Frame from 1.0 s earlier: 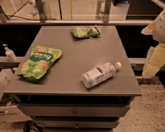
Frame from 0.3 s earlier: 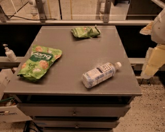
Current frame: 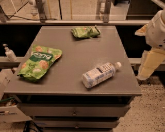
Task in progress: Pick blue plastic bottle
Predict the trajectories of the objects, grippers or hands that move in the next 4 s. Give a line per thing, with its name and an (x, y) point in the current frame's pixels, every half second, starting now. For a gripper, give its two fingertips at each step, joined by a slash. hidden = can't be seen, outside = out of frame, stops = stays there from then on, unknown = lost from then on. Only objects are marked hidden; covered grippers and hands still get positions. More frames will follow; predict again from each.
blue plastic bottle: (101, 75) (101, 75) (101, 75) (101, 75) (101, 75) (101, 75) (100, 74) (99, 72) (98, 71)
robot gripper: (136, 34)/(141, 79) (126, 36)/(134, 80) (117, 39)/(127, 81) (109, 44)/(119, 84) (104, 49)/(114, 87) (101, 55)/(109, 88) (99, 58)/(106, 86) (98, 60)/(103, 82) (97, 62)/(100, 78)

